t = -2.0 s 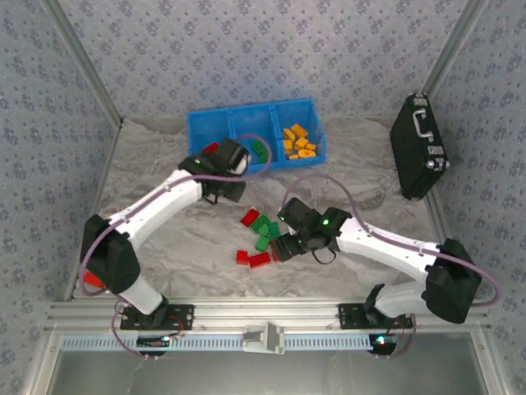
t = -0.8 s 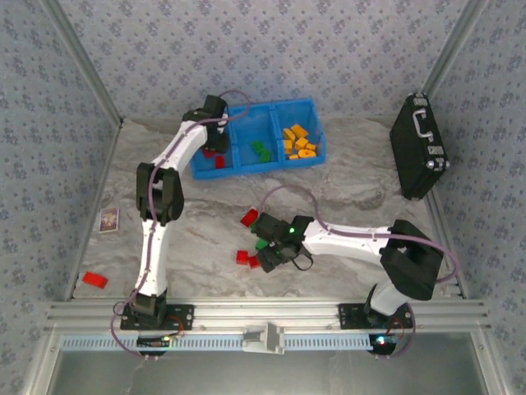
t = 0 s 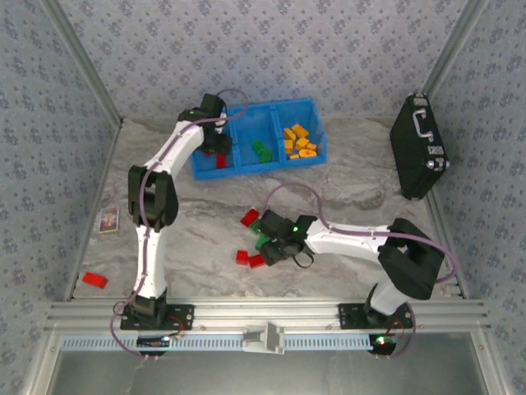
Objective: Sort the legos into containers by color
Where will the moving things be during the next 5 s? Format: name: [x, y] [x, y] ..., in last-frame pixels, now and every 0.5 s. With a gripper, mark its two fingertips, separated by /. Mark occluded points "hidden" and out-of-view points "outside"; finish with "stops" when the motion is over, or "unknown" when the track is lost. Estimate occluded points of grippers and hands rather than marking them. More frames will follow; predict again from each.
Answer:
small red lego brick: hidden [279, 254] [282, 248] [285, 242] hidden hidden hidden hidden hidden [225, 146] [225, 146]
robot's left gripper: [208, 148]/[224, 151] [208, 130]/[227, 133] [201, 133]/[223, 139] [212, 148]/[227, 156] [207, 179]/[221, 187] [193, 204]/[210, 212] [193, 212]/[210, 217] [190, 206]/[207, 212] [190, 206]/[207, 211] [197, 199]/[214, 205] [196, 193]/[213, 200]
robot's right gripper: [269, 255]/[286, 246] [271, 250]/[286, 243] [275, 250]/[284, 245] [275, 224]/[284, 220] [273, 156]/[282, 153] [238, 137]/[246, 134] [210, 149]/[218, 144] [212, 146]/[222, 142] [216, 160]/[228, 154] [224, 235]/[233, 218] [237, 267]/[243, 246]

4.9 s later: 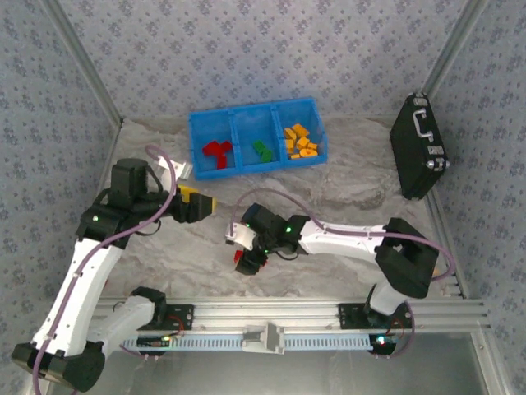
square red lego brick: [240, 257] hidden [240, 257] hidden [219, 171] hidden hidden [228, 158] stops
robot's left gripper: [198, 194]/[215, 201] [193, 189]/[211, 198] [192, 189]/[212, 198] [192, 187]/[211, 197] [178, 183]/[200, 193] [176, 182]/[198, 192] [213, 223]/[231, 239] [243, 243]/[259, 264] [248, 257]/[262, 277] [253, 264]/[260, 274] [245, 254]/[252, 261]
robot's right gripper: [238, 266]/[244, 246] [232, 266]/[239, 245] [238, 266]/[243, 249] [239, 263]/[242, 253] [225, 193]/[230, 186] [219, 152]/[226, 147] [217, 158]/[231, 146] [265, 140]/[286, 127] [298, 161]/[322, 152] [302, 170]/[325, 162] [300, 198]/[323, 191]

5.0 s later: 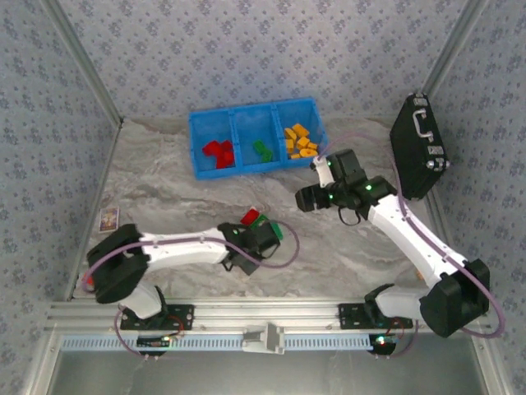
robot's left gripper: [245, 253]/[252, 260] [197, 150]/[208, 154] [208, 145]/[217, 146] [213, 148]/[223, 149] [212, 144]/[227, 145] [205, 132]/[226, 134] [211, 147]/[232, 153] [193, 172]/[215, 178] [188, 208]/[210, 214] [194, 217]/[215, 221] [209, 223]/[231, 226]
robot's right gripper: [300, 199]/[323, 192] [274, 234]/[294, 224] [262, 237]/[281, 225] [264, 237]/[281, 225] [265, 235]/[283, 222] [271, 242]/[287, 230] [276, 238]/[287, 231] [276, 229]/[283, 224] [271, 165]/[278, 162] [257, 153]/[265, 150] [255, 153]/[270, 148]

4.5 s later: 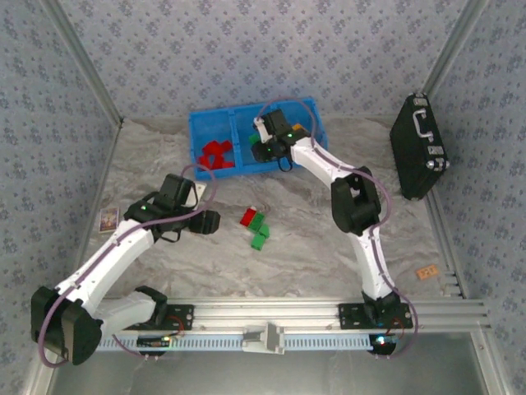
robot's left gripper: [194, 217]/[215, 221] [209, 223]/[230, 226] [234, 211]/[255, 217] [232, 210]/[252, 216] [215, 191]/[238, 196] [197, 188]/[221, 191] [193, 190]/[218, 193] stops
robot's right gripper: [258, 153]/[265, 150] [255, 153]/[270, 148] [261, 148]/[278, 139] [268, 154]/[286, 146] [262, 207]/[279, 198] [255, 238]/[271, 228] [254, 240]/[270, 231] [255, 235]/[265, 230] [268, 225]/[276, 221] [260, 152]/[268, 150] [254, 164]/[272, 157]

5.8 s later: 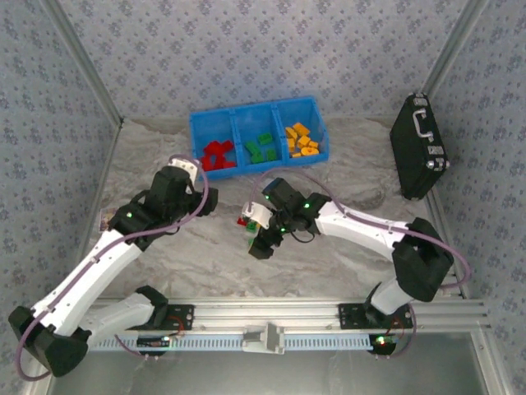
square green lego brick: [256, 244] [256, 244] hidden [256, 244] hidden hidden [257, 216] hidden [251, 132] stops
robot's left gripper: [186, 187]/[212, 192] [177, 190]/[204, 194] [173, 190]/[201, 195] [172, 187]/[199, 191] [172, 187]/[198, 190] [172, 186]/[199, 189] [173, 186]/[199, 190] [179, 186]/[204, 190] [177, 187]/[202, 191] stops
robot's right gripper: [251, 251]/[259, 228] [250, 264]/[253, 240] [251, 257]/[253, 232] [251, 247]/[252, 220] [252, 245]/[253, 223] [254, 245]/[254, 230] [257, 228]/[258, 220] [251, 148]/[256, 142] [251, 163]/[270, 145] [257, 204]/[275, 186] [248, 233]/[261, 209]

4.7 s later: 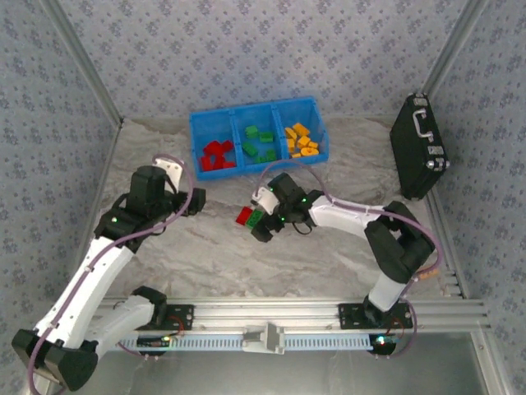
blue three-compartment bin: [259, 137] [259, 137] [259, 137] [259, 137] [259, 137] [261, 136] [265, 134] [268, 132] stops
small red lego brick: [219, 155] [219, 155] [219, 155] [219, 155] [219, 155] [221, 153] [223, 147] [225, 142] stops
small red lego brick: [226, 146] [226, 146] [226, 146] [226, 146] [226, 146] [229, 144] [233, 140] [238, 136] hidden hidden hidden
square red lego brick: [229, 164] [229, 164] [229, 164] [229, 164] [230, 163] [232, 161] [233, 155] [234, 150] stops
long red lego brick: [205, 163] [205, 163] [205, 163] [205, 163] [206, 163] [209, 160] [213, 153] [216, 146] stops
medium red lego brick: [244, 216] [244, 216] [244, 216] [244, 216] [244, 216] [244, 216] hidden hidden hidden [229, 141] [227, 144]
long green lego brick: [250, 149] [250, 149] [250, 149] [250, 149] [250, 148] [251, 145] [255, 141] [260, 137] stops
small green lego brick: [261, 160] [261, 160] [261, 160] [261, 160] hidden hidden hidden [270, 154] stops
square green lego brick: [251, 132] [251, 132] [251, 132] [251, 132] [251, 132] [252, 131] [257, 128] [261, 125] stops
long green lego brick: [254, 219] [254, 219] hidden hidden hidden hidden hidden [263, 147] stops
robot's left gripper: [175, 188]/[200, 192] [174, 189]/[200, 193] [174, 189]/[200, 194] [176, 189]/[202, 194] [201, 202]/[224, 209] [226, 213]/[247, 222] [238, 210]/[256, 220] [244, 213]/[251, 216] [234, 167]/[242, 170] [224, 122]/[232, 124] [203, 133]/[230, 138]
robot's right gripper: [256, 231]/[271, 210] [248, 233]/[261, 209] [248, 226]/[259, 208] [253, 219]/[262, 207] [251, 148]/[263, 138] [249, 156]/[269, 141] [251, 137]/[274, 119] [275, 140]/[302, 122] [310, 150]/[341, 137] [324, 169]/[356, 159] [334, 190]/[364, 184]

